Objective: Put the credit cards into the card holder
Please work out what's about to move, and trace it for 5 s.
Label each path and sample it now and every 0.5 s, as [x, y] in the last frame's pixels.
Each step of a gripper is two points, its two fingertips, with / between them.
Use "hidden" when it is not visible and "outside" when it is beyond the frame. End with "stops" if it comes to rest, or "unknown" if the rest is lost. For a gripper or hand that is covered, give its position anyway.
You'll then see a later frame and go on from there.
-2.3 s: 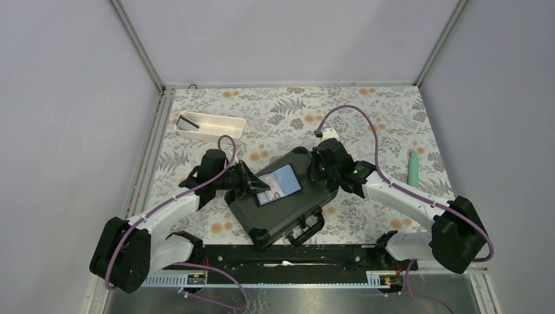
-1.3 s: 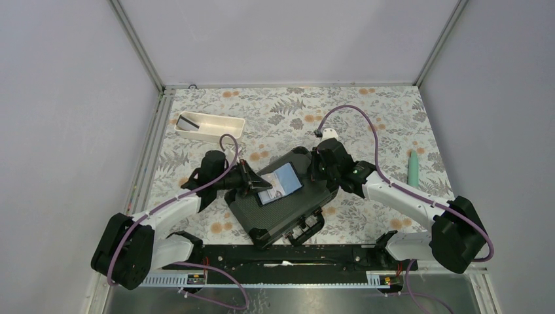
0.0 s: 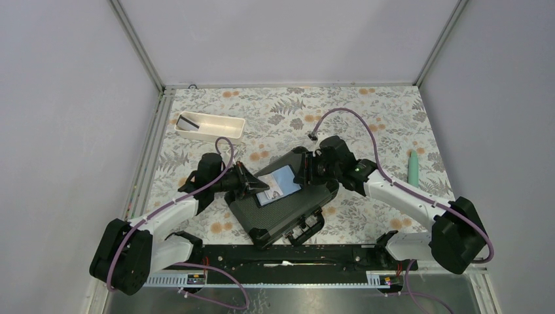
pale printed credit card: [271, 187] [270, 187] [269, 187] [269, 187] [270, 187] [272, 187] [273, 187] [275, 187] [278, 185] [281, 183] [283, 182]
robot's left gripper: [268, 187]/[268, 186] [268, 187]/[268, 187] [268, 187]/[268, 187] [268, 188]/[268, 187] [269, 188]/[269, 188] [266, 187]/[270, 183] [263, 187]/[269, 183] [267, 188]/[273, 183] [272, 187]/[278, 182] [274, 185]/[280, 180] [256, 177]/[268, 170]
robot's right gripper: [294, 180]/[302, 179] [293, 182]/[298, 181] [291, 184]/[295, 184] [289, 184]/[292, 185] [288, 184]/[290, 184] [291, 184]/[291, 184] [292, 184]/[292, 184] [292, 184]/[292, 184] [293, 184]/[293, 184] [293, 183]/[293, 183] [299, 178]/[306, 179]

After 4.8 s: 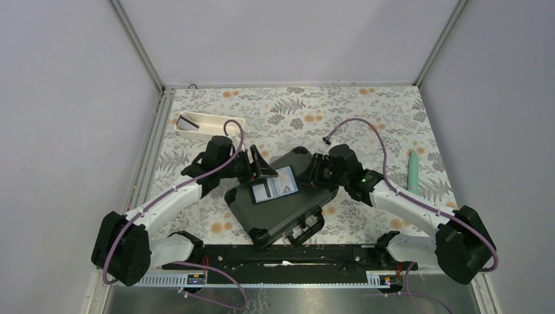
robot's left gripper: [267, 180]/[277, 174] [246, 182]/[259, 176] [246, 185]/[255, 181] [248, 186]/[255, 183] [249, 186]/[254, 184] [250, 187]/[254, 185] [247, 187]/[252, 185] [256, 180]/[263, 178] [270, 188]/[276, 185] [274, 189]/[281, 187] [277, 187]/[282, 185]
robot's right gripper: [297, 180]/[301, 180] [297, 180]/[302, 180] [290, 182]/[294, 182] [287, 182]/[290, 182] [276, 183]/[279, 183] [271, 184]/[276, 184] [281, 180]/[289, 180] [287, 182]/[294, 182] [288, 184]/[295, 184] [287, 184]/[294, 184] [284, 185]/[289, 185]

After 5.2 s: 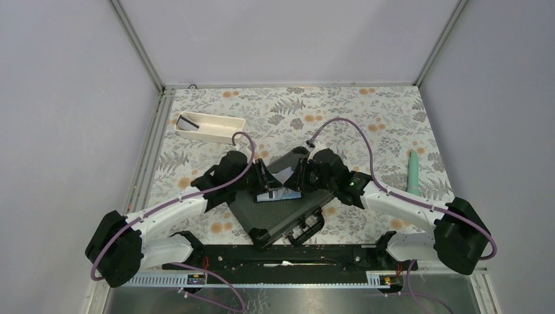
black card holder with blue sleeves: [277, 186] [282, 178] [281, 175] stops
pale printed credit card: [285, 182] [287, 175] [278, 173] [271, 173] stops
robot's left gripper: [278, 187]/[282, 185] [264, 179]/[272, 176] [263, 182]/[270, 180] [260, 180]/[266, 178] [246, 184]/[252, 182] [216, 163]/[233, 155] [172, 139]/[195, 128] [164, 126]/[187, 120] [161, 122]/[183, 118] [163, 125]/[184, 121] [165, 125]/[180, 122]
robot's right gripper: [284, 184]/[287, 184] [287, 176]/[287, 176] [281, 178]/[286, 178] [269, 174]/[278, 173] [260, 172]/[272, 170] [257, 171]/[273, 166] [290, 165]/[306, 160] [292, 171]/[308, 166] [290, 172]/[306, 168] stops

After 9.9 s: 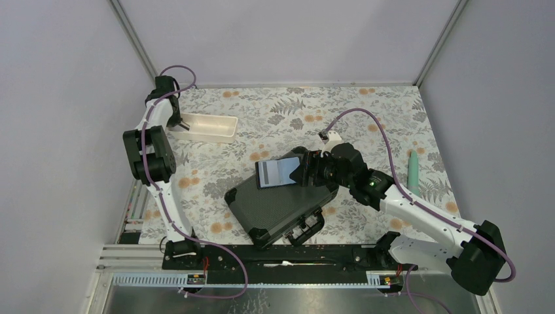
silver credit card with black stripe: [179, 125] [176, 124] [174, 124] [174, 124] [175, 124] [175, 124] [175, 123] [176, 119] [197, 110] [247, 146] [283, 190]
robot's left gripper: [167, 125]/[172, 125] [167, 123]/[170, 122] [171, 122]/[173, 122] [167, 124]/[172, 123] [167, 125]/[170, 124] [166, 127]/[170, 126] [170, 127]/[170, 127] [172, 121]/[173, 121] [189, 109]/[189, 109] [243, 150]/[243, 150] [272, 192]/[272, 192]
robot's right gripper: [290, 175]/[306, 172] [291, 175]/[306, 172] [290, 176]/[306, 173] [290, 176]/[305, 173] [290, 176]/[305, 173] [290, 176]/[305, 173] [290, 176]/[305, 173] [291, 175]/[305, 172] [293, 173]/[308, 170] [299, 170]/[310, 163] [295, 193]/[299, 187]

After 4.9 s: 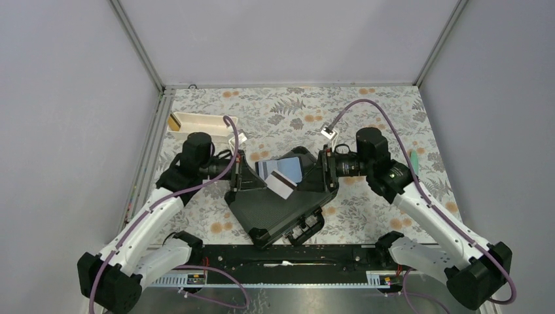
silver credit card with black stripe: [280, 184] [288, 200] [287, 190] [284, 180] [282, 170] [282, 170] [282, 169] [282, 171] [283, 173] [278, 174] [273, 175]
robot's left gripper: [267, 185]/[267, 185] [274, 199]/[274, 200] [267, 179]/[277, 185] [246, 168]/[265, 166] [250, 165]/[263, 162] [255, 167]/[261, 165] [258, 165]/[258, 165] stops
robot's right gripper: [297, 187]/[302, 180] [290, 199]/[290, 198] [287, 187]/[287, 187] [288, 171]/[288, 171] [286, 168]/[286, 168] [286, 166]/[286, 166] [285, 167]/[285, 167] [285, 170]/[285, 170] [286, 172]/[286, 172] [282, 173]/[282, 173] [276, 173]/[276, 173]

